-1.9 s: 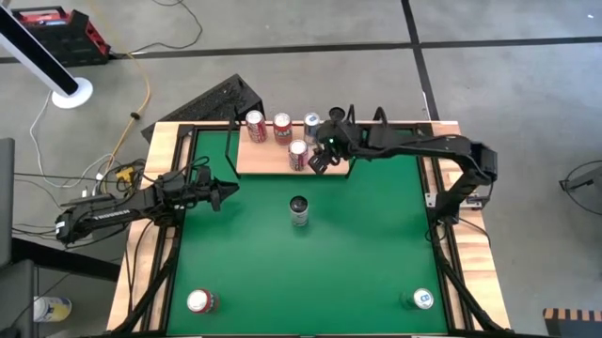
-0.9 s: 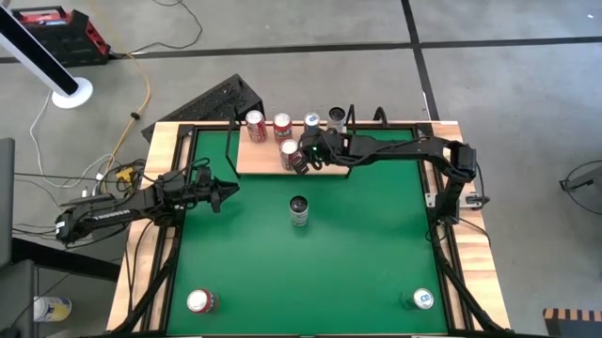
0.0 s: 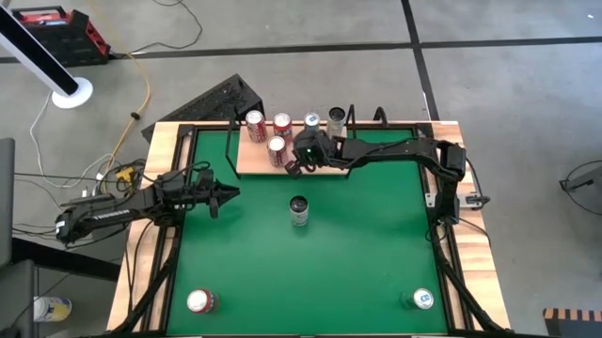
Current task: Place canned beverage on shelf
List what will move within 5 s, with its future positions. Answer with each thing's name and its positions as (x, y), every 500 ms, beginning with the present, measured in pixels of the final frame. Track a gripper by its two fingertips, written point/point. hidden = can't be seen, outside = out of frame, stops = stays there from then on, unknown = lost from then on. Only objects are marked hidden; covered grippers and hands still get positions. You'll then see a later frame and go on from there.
maroon soda can: (277, 151) (277, 151) (277, 152) (277, 152) (277, 152) (277, 152) (276, 152) (268, 152) (257, 150) stops
robot's left gripper: (240, 190)/(240, 193) (238, 188)/(238, 188) (248, 177)/(248, 177) (269, 144)/(273, 156) (273, 131)/(284, 151) (276, 135)/(287, 154) (275, 138)/(286, 152) (264, 138)/(274, 150) (253, 136)/(266, 146) (247, 135)/(261, 144) (249, 136)/(266, 149)
robot's right gripper: (293, 152)/(293, 151) (288, 147)/(288, 147) (294, 142)/(295, 142) (316, 136)/(316, 135) (322, 140)/(322, 139) (320, 140)/(320, 140) (320, 140)/(320, 140) (318, 140)/(319, 140) (315, 140)/(315, 139) (314, 145)/(315, 144) (314, 145)/(315, 144)

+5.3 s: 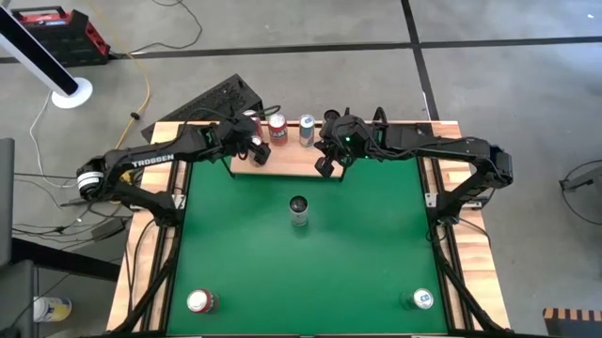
maroon soda can: (255, 150) (257, 151) (257, 152) (257, 152) (256, 152) (251, 150) (248, 149) (245, 147) stops
robot's left gripper: (252, 129)/(269, 142) (267, 129)/(283, 145) (279, 152)/(285, 160) (285, 157)/(285, 157) (279, 153)/(279, 153) (273, 152)/(273, 152) (268, 151)/(268, 151) (266, 146)/(266, 146) (264, 146)/(264, 146) (260, 136)/(260, 136) (218, 123)/(218, 123)
robot's right gripper: (314, 145)/(315, 145) (315, 145)/(315, 144) (315, 143)/(315, 142) (315, 143)/(315, 143) (315, 144)/(316, 143) (315, 144)/(315, 144) (315, 144)/(315, 144) (315, 144)/(315, 144) (315, 145)/(316, 144) (315, 144)/(315, 143) (303, 152)/(304, 151)

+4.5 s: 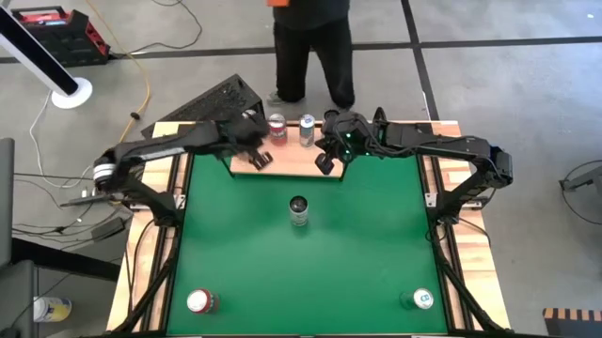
robot's left gripper: (260, 136)/(260, 136) (218, 123)/(218, 123) (216, 137)/(216, 137) (226, 139)/(226, 139) (234, 140)/(234, 140) (237, 146)/(237, 146) (236, 147)/(236, 147) (239, 151)/(239, 151) (221, 134)/(221, 134) (239, 125)/(239, 125) (244, 125)/(244, 125)
robot's right gripper: (315, 144)/(315, 143) (303, 152)/(304, 151) (303, 157)/(304, 156) (304, 158)/(304, 157) (303, 157)/(304, 157) (303, 157)/(304, 157) (303, 157)/(303, 157) (303, 157)/(303, 157) (304, 155)/(304, 155) (305, 149)/(306, 149) (291, 156)/(291, 156)

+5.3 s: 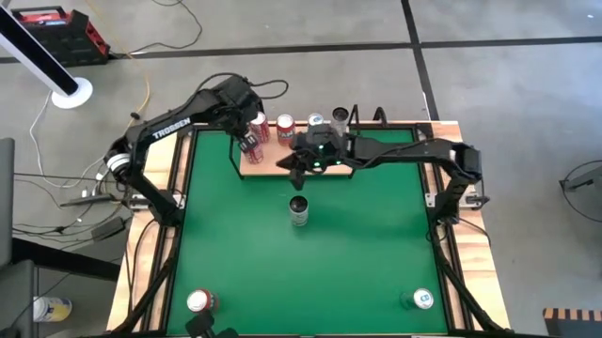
robot's left gripper: (244, 132)/(244, 132) (243, 137)/(243, 137) (239, 141)/(239, 141) (243, 141)/(243, 141) (246, 140)/(246, 140) (248, 138)/(248, 138) (244, 136)/(244, 136) (266, 182)/(266, 182) (250, 218)/(250, 218) (220, 271)/(220, 271) (207, 303)/(204, 307)
robot's right gripper: (277, 165)/(277, 165) (260, 169)/(260, 169) (252, 160)/(252, 160) (259, 155)/(259, 155) (263, 152)/(263, 151) (269, 145)/(269, 145) (307, 164)/(308, 164) (367, 246)/(367, 246) (359, 252)/(360, 250) (368, 209)/(368, 208) (363, 210)/(363, 209)

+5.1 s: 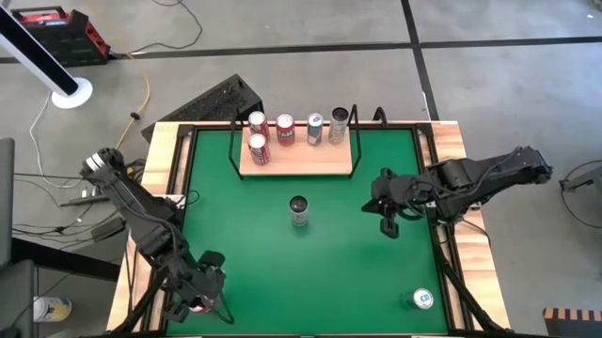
red cola can: (202, 301) (202, 301) (202, 301) (201, 299) (225, 255) (259, 198) (283, 161) (287, 156) stops
robot's left gripper: (210, 301)/(206, 309) (212, 292)/(194, 313) (209, 290)/(189, 311) (214, 290)/(198, 309) (225, 250)/(213, 267) (268, 184)/(260, 202) (290, 151)/(282, 167) (291, 149)/(282, 163) (296, 142)/(286, 162) (304, 122)/(300, 147) (254, 124)/(258, 144)
robot's right gripper: (361, 210)/(362, 209) (358, 213)/(358, 212) (356, 213)/(356, 212) (356, 213)/(356, 212) (354, 211)/(354, 210) (345, 202)/(345, 201) (344, 193)/(344, 193) (344, 193)/(344, 193) (344, 193)/(344, 193) (341, 187)/(341, 186) (313, 169)/(314, 169)

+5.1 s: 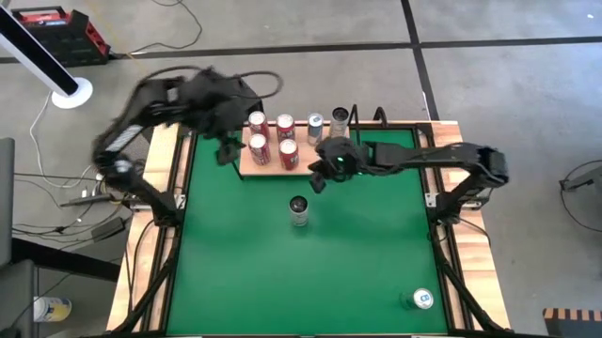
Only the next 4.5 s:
robot's left gripper: (243, 127)/(247, 145) (225, 159)/(227, 166) (222, 169)/(222, 171) stops
robot's right gripper: (308, 168)/(308, 167) (298, 161)/(299, 161) (288, 160)/(289, 160) (296, 156)/(297, 156) (287, 158)/(287, 158) (278, 145)/(278, 144) (282, 137)/(282, 137) (283, 138)/(283, 138) (287, 139)/(287, 139) (290, 141)/(290, 141)

